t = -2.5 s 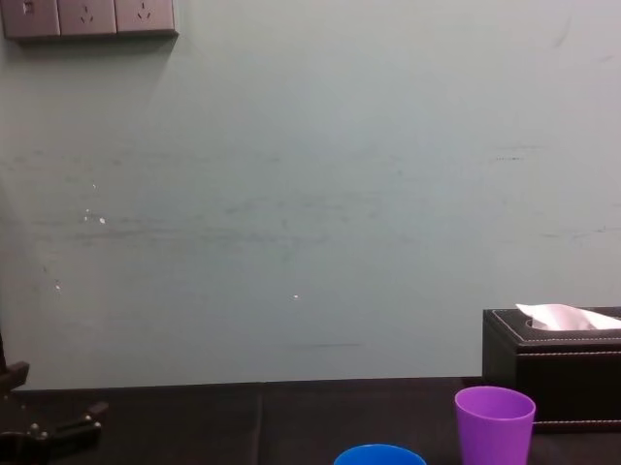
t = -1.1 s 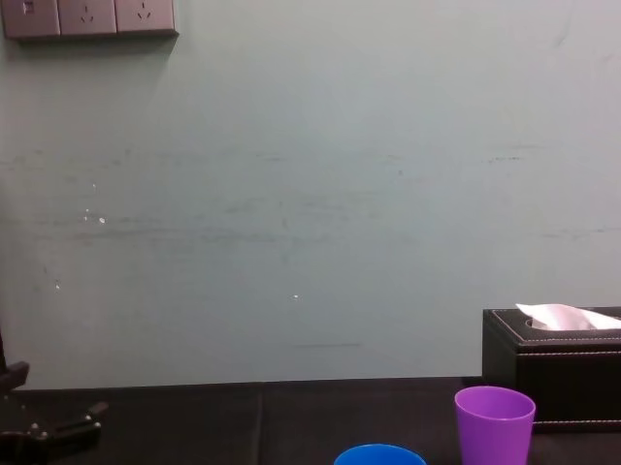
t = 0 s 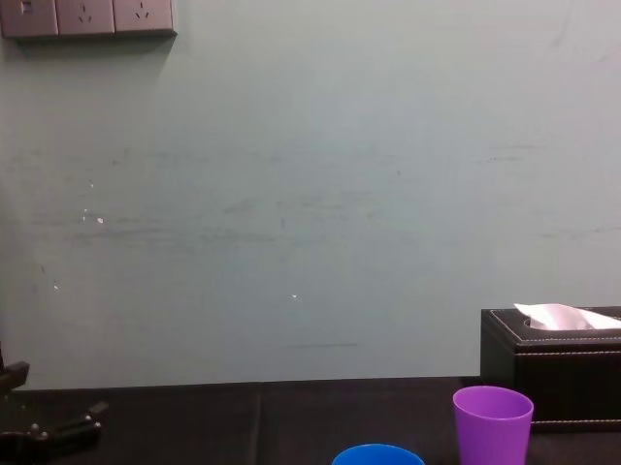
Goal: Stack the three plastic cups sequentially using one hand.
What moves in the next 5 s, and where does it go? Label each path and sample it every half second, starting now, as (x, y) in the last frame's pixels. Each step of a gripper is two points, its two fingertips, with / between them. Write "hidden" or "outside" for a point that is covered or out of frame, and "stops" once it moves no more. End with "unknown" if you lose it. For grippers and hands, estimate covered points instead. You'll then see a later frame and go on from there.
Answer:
yellow plastic cup: hidden hidden hidden hidden hidden hidden hidden (572, 415) (548, 342) (526, 334) (516, 344)
right gripper: outside outside outside outside outside outside outside (553, 413)/(565, 381) (520, 330)/(538, 304) (497, 323)/(517, 299) (487, 335)/(508, 311)

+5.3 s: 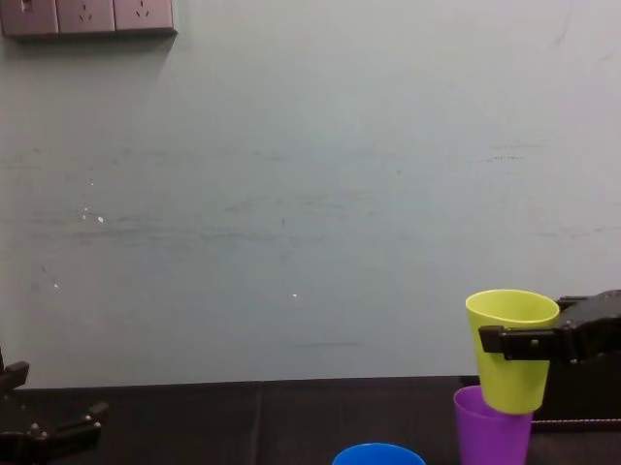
yellow plastic cup: (511, 348) (509, 351) (507, 353) (504, 360) (501, 375) (497, 399) (494, 422) stops
right gripper: (483, 339)/(505, 315) (481, 341)/(502, 317) (478, 343)/(499, 320) (476, 349)/(496, 326) (474, 355)/(499, 331) (472, 358)/(509, 331) (470, 360)/(520, 331) (480, 366)/(530, 334) (492, 373)/(540, 338) (500, 435)/(538, 395) (477, 463)/(510, 458)

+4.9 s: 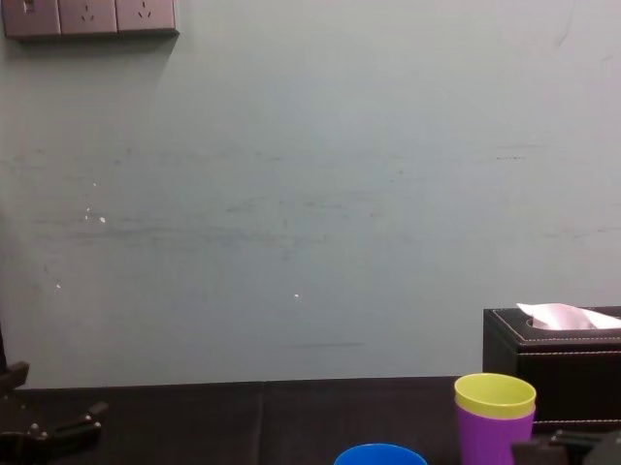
blue plastic cup: (378, 463) (378, 463) (378, 463) (378, 463) (378, 463) (378, 463) (378, 463) (376, 463) (375, 463) (375, 463) (396, 459)
right gripper: (485, 463)/(517, 456) (446, 463)/(482, 463) (419, 463)/(456, 463) (388, 463)/(425, 463) (362, 463)/(398, 463) (352, 463)/(387, 463) (348, 463)/(380, 463) (351, 463)/(378, 463) (354, 463)/(376, 463) (354, 463)/(376, 463) (378, 463)/(399, 434)

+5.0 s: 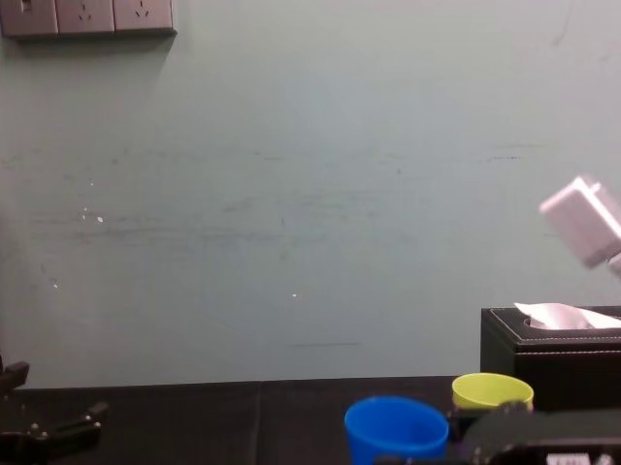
blue plastic cup: (396, 459) (436, 380) (474, 318) (498, 329) (504, 340) (500, 355) (497, 364) (494, 384) (491, 411) stops
right gripper: (378, 463)/(399, 434) (418, 377)/(439, 351) (455, 309)/(476, 286) (478, 320)/(499, 298) (484, 330)/(505, 309) (480, 346)/(501, 323) (476, 355)/(498, 332) (473, 356)/(513, 332) (470, 357)/(525, 331) (468, 358)/(524, 332) (526, 365)/(567, 336)

